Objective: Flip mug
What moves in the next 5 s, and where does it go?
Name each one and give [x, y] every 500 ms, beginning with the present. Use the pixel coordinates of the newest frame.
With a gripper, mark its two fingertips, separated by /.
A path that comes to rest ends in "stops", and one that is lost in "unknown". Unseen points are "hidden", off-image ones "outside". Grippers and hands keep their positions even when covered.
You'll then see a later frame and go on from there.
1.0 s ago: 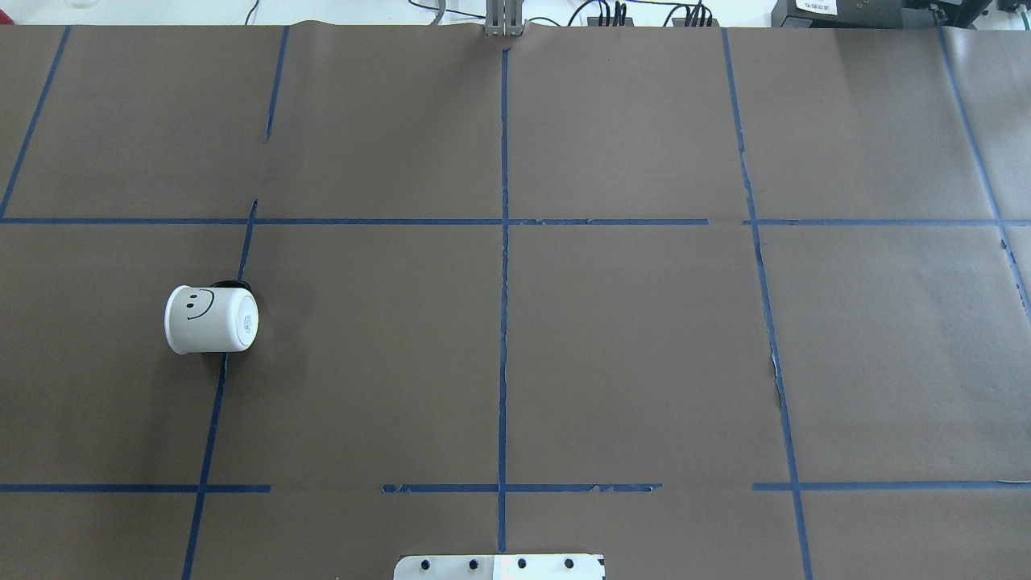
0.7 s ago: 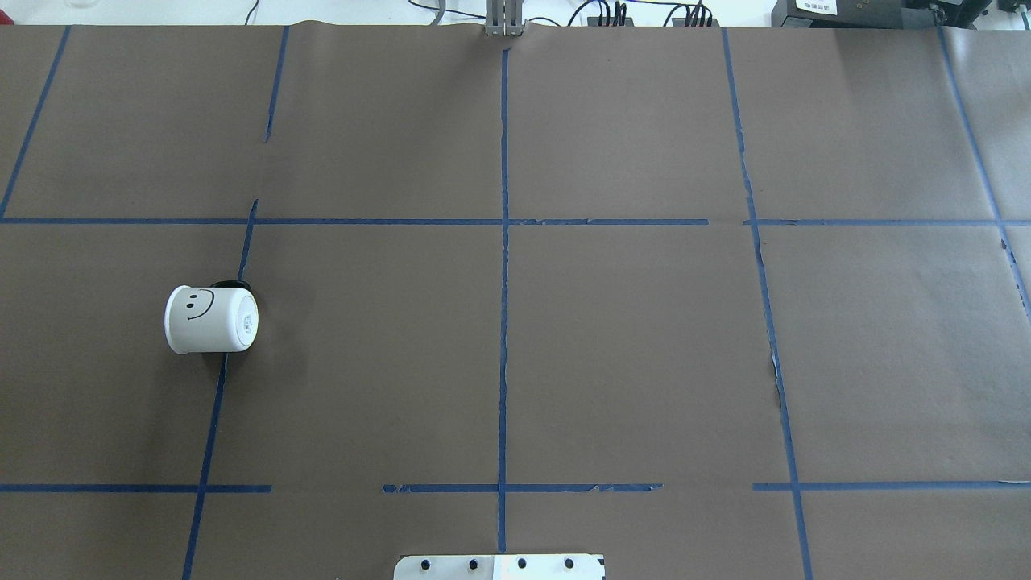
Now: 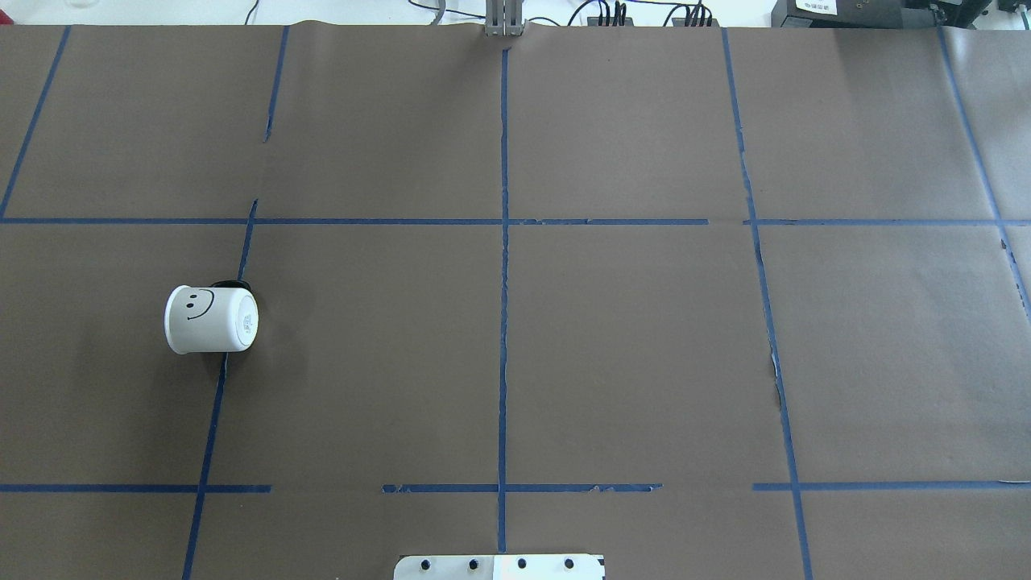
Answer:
white smiley mug: [211, 319] [211, 319] [211, 319] [211, 319] [211, 319] [216, 328] [246, 311] [306, 284] [378, 286] [449, 287] [492, 289]
robot's left gripper: outside outside/[41, 200] [104, 245]/[148, 233] [143, 266]/[171, 254] [179, 297]/[202, 285] [213, 334]/[224, 329] [252, 321]/[253, 320] [302, 258]/[304, 256] [397, 220]/[400, 217] [500, 254]/[504, 251] [518, 283]/[522, 280]

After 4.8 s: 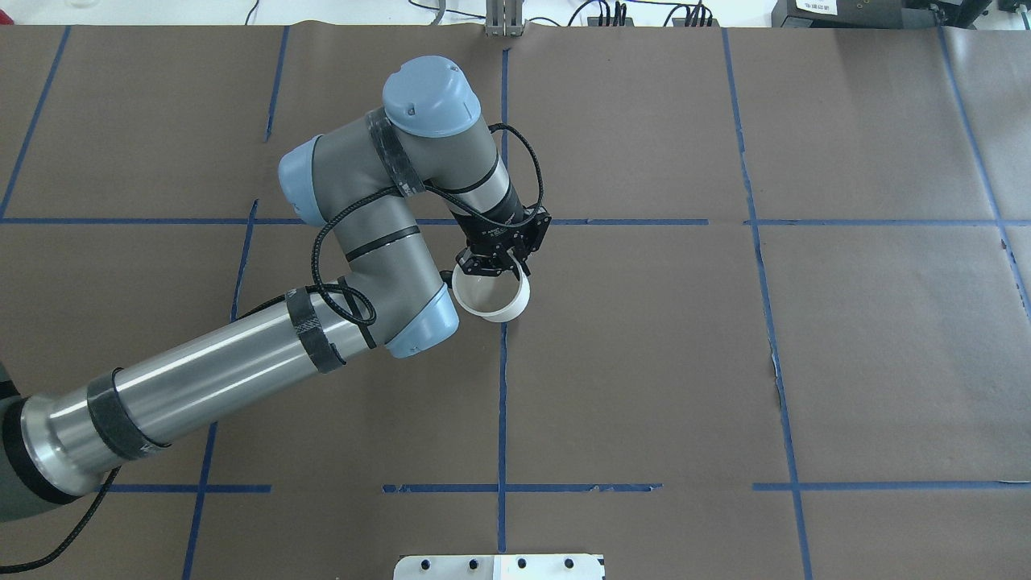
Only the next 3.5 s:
robot's left gripper: [518, 275]/[522, 272] [519, 289]/[524, 286] [494, 275]/[546, 244] [383, 243]/[447, 218] [155, 195]/[222, 201] outside outside outside

